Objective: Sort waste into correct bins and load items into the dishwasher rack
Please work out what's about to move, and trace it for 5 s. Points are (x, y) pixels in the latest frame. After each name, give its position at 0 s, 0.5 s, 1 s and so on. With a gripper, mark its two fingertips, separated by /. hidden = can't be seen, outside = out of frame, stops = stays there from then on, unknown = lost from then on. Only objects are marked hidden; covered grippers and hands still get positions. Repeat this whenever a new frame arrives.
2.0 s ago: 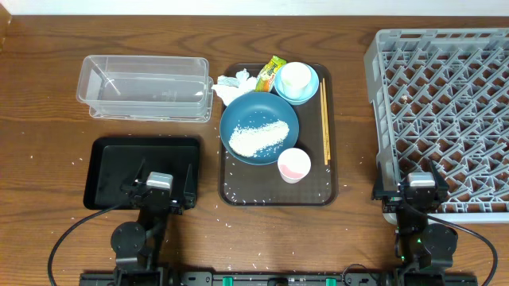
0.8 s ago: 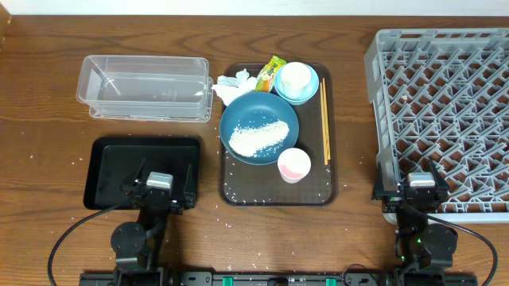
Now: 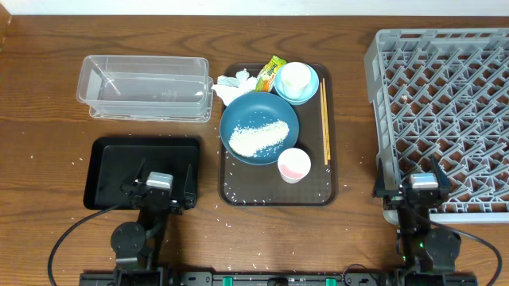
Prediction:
pink cup: (294, 165) (294, 165) (294, 165) (294, 165) (294, 165) (294, 165) (294, 165) (294, 165) (294, 165) (298, 160) (306, 149)
right gripper: (379, 159)/(433, 156) (355, 182)/(413, 160) (371, 188)/(433, 160) (363, 139)/(417, 100) (310, 92)/(332, 52) (253, 107)/(278, 87) (274, 141)/(268, 110) (260, 165)/(252, 139) (270, 171)/(264, 151) (284, 167)/(279, 151) (293, 156)/(288, 140)

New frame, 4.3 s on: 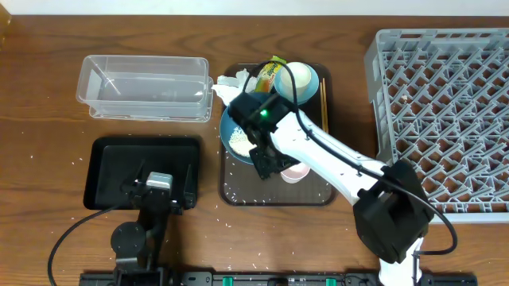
pink cup: (294, 165) (303, 153) (311, 141) (320, 130) (427, 57) hidden (506, 86) (501, 93) (496, 102) (494, 110) (494, 119)
right gripper: (280, 172)/(275, 155) (289, 160)/(284, 145) (299, 149)/(293, 134) (309, 138)/(302, 124) (424, 70)/(427, 53) outside outside outside (503, 119)/(507, 109) outside outside

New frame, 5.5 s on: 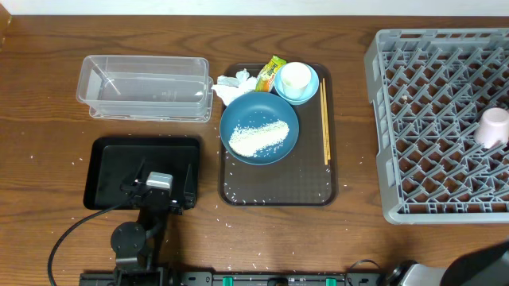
right gripper: outside outside (493, 116)/(506, 133) (494, 104)/(505, 110) (496, 93)/(503, 86) (454, 80)/(456, 62) (358, 84)/(355, 62) (325, 106)/(325, 90) (316, 117)/(324, 114) (314, 120)/(324, 120) (314, 122)/(323, 122)

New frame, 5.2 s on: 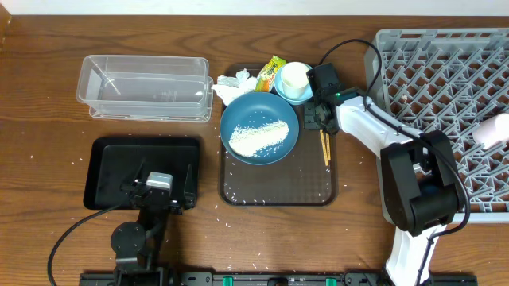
wooden chopstick: (321, 124) (321, 125) (348, 106) (403, 72) (415, 78) (398, 87) (391, 95) stops
right gripper: (313, 123)/(322, 123) (317, 124)/(323, 124) (344, 108)/(351, 108) (398, 78)/(405, 78) (412, 81)/(418, 81) (389, 86)/(399, 84) (367, 91)/(382, 87) (336, 102)/(347, 100) (321, 117)/(332, 117) (320, 117)/(330, 117) (315, 122)/(324, 122)

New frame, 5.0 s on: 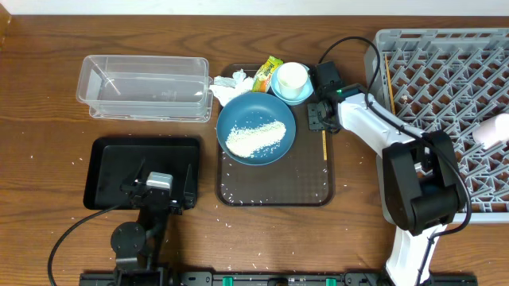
wooden chopstick: (323, 119) (323, 119) (323, 119) (320, 122) (325, 125) (382, 75) (403, 81) (391, 94) stops
left gripper: (144, 160)/(190, 164) (144, 160)/(190, 164) (144, 160)/(190, 164) (144, 160)/(190, 164) (144, 160)/(190, 164) (144, 160)/(190, 164) (144, 160)/(190, 164) (144, 160)/(190, 164) (147, 160)/(193, 167) (163, 161)/(206, 180) (180, 163)/(219, 193)
right gripper: (315, 122)/(324, 122) (313, 113)/(324, 113) (311, 117)/(324, 117) (317, 118)/(322, 118) (321, 122)/(328, 122) (378, 77)/(384, 77) (401, 76)/(408, 76) (389, 76)/(402, 77) (384, 76)/(402, 78) (398, 76)/(415, 81) (412, 76)/(427, 84)

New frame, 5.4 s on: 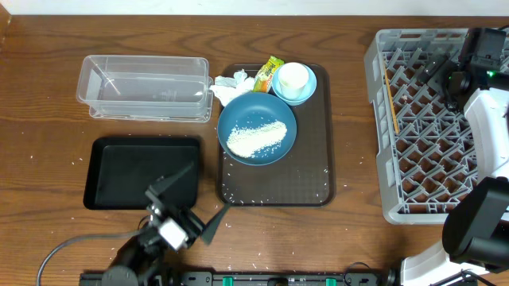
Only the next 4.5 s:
left gripper: (192, 164)/(230, 203) (159, 136)/(206, 160) (168, 104)/(210, 122) (230, 114)/(248, 134) (302, 133)/(292, 156) (301, 136)/(293, 153) (299, 139)/(295, 150) (295, 139)/(296, 147) (292, 140)/(296, 145) (289, 139)/(294, 145)

